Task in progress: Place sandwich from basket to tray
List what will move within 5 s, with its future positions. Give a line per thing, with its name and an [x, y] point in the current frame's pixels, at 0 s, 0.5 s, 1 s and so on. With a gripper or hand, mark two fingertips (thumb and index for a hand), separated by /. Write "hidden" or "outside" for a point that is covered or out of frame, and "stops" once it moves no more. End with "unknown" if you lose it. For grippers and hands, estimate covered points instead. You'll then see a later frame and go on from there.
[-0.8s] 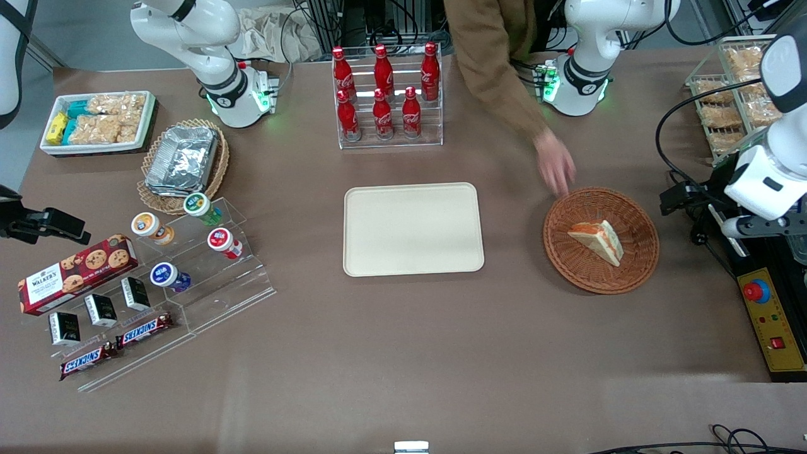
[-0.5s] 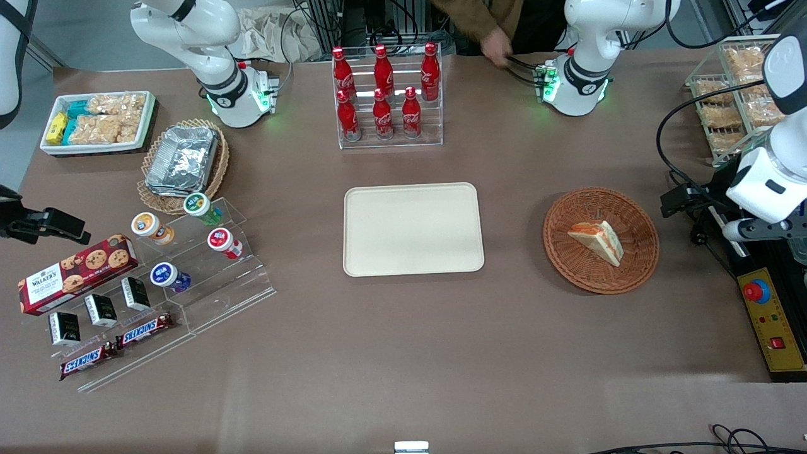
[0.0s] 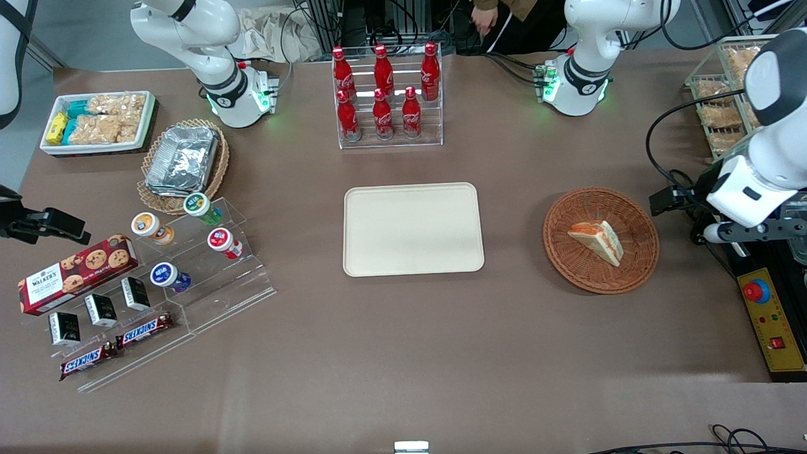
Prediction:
triangular sandwich: [599, 240] [599, 240] [599, 240] [599, 240] [599, 240] [607, 239] [622, 229] [617, 224] hidden hidden hidden
human hand: [493, 24]/[485, 35] [532, 17]/[525, 23] [529, 14]/[522, 20] [522, 12]/[517, 18] [511, 12]/[505, 19] [480, 21]/[472, 30] [438, 30]/[431, 40] stops
gripper: [654, 212]/[700, 208] [629, 223]/[665, 208] [605, 241]/[633, 221] [597, 240]/[621, 219] [594, 236]/[609, 223] [602, 231]/[611, 223] [635, 219]/[643, 214] [578, 212]/[587, 209] [489, 219]/[497, 218] [466, 229]/[474, 228] [460, 231]/[469, 230]

